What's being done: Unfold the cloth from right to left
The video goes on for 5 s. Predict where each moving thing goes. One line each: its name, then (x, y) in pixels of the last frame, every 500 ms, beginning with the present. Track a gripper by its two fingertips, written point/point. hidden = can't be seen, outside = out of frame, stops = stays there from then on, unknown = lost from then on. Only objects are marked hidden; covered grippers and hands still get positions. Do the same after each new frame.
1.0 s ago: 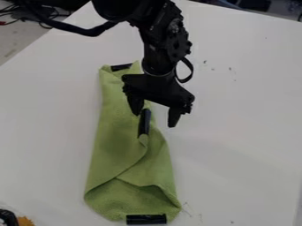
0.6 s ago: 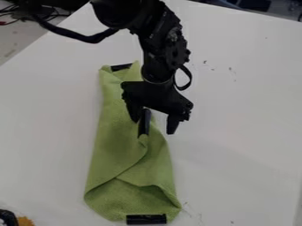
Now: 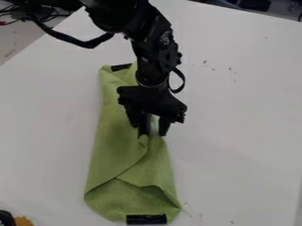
green cloth with black tape: (131, 151) (131, 151) (131, 151) (131, 150) (131, 150) (132, 149) (128, 148) (111, 141) (89, 134) (76, 130) (69, 127)
black robot gripper: (135, 126)/(162, 135) (145, 129)/(156, 132) (139, 119)/(166, 128) (137, 115)/(165, 124) (139, 113)/(158, 120) (141, 112)/(151, 115) (124, 106)/(130, 108) (76, 101)/(81, 103) (42, 102)/(47, 103) (27, 100)/(40, 102) (7, 95)/(33, 99)

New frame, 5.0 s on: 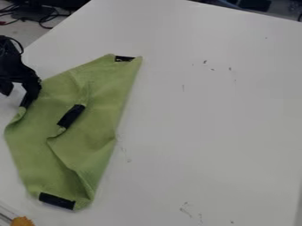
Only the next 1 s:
green cloth with black tape: (69, 127) (57, 123) (54, 123)
black robot gripper: (7, 95)/(33, 99) (1, 84)/(16, 89) (0, 86)/(6, 92)

